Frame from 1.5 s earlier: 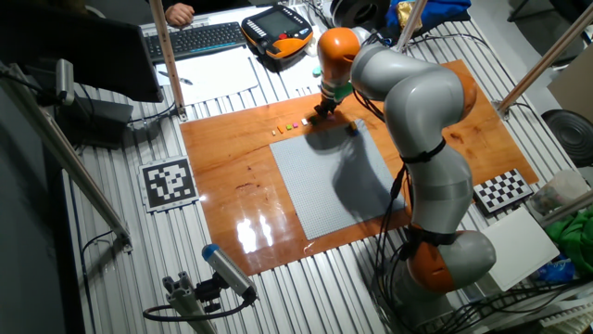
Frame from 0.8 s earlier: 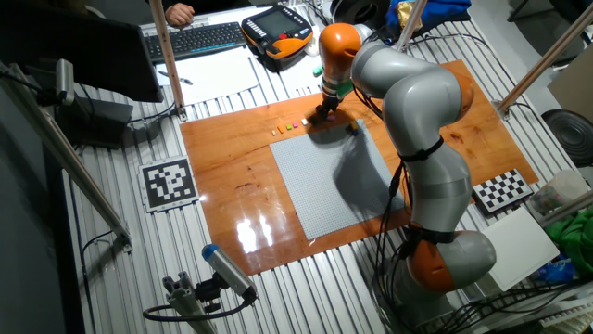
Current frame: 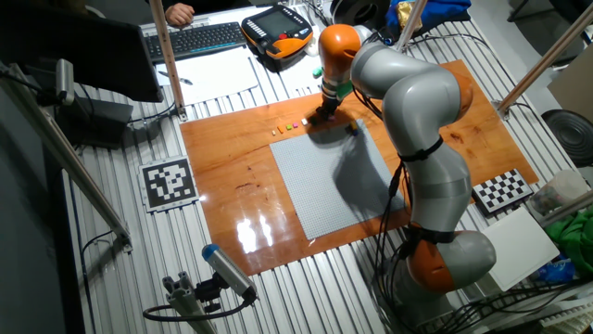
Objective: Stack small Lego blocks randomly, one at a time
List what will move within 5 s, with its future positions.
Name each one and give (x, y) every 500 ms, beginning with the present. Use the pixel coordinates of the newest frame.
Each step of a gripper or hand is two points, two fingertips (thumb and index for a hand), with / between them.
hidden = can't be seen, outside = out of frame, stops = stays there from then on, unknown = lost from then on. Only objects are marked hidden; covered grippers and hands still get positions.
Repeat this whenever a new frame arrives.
gripper: (325, 118)/(330, 114) (326, 117)/(331, 113) (328, 115)/(332, 112) (330, 114)/(333, 112) (330, 115)/(335, 111) (330, 116)/(336, 112) (331, 116)/(335, 113) (332, 115)/(334, 114) (333, 114)/(335, 112) (341, 108)/(341, 108) (338, 109)/(338, 109)

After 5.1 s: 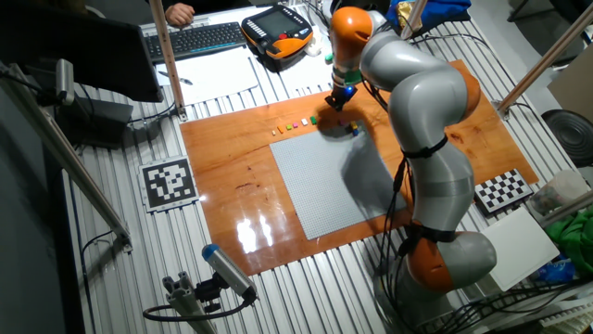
human hand: (194, 12)/(192, 19) (277, 58)/(277, 68) (320, 97)/(321, 105) (338, 112)/(340, 118) (339, 110)/(341, 116) (338, 109)/(338, 115) (332, 107)/(329, 113) (296, 83)/(292, 91) (240, 49)/(236, 57) (184, 15)/(181, 22) (185, 15)/(181, 22)

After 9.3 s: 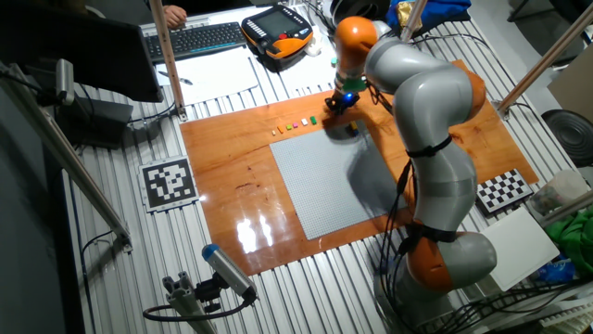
pink Lego brick: (340, 112) (345, 115) (350, 118) (353, 121) stops
gripper: (335, 114)/(339, 113) (344, 112)/(348, 111) (348, 117)/(352, 116) (350, 121)/(353, 120) (351, 124)/(355, 122) (351, 124)/(355, 123) (351, 124)/(355, 124) (351, 125)/(355, 124) (351, 126)/(355, 125) (347, 124)/(358, 122) (340, 113)/(352, 111)

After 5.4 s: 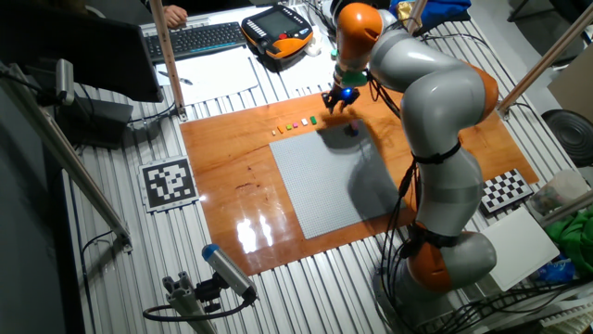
gripper: (330, 112)/(340, 111) (333, 112)/(335, 111) (333, 112)/(336, 111) (314, 111)/(325, 109) (308, 114)/(320, 111) (308, 117)/(320, 114) (308, 119)/(320, 116) (310, 120)/(318, 118) stops

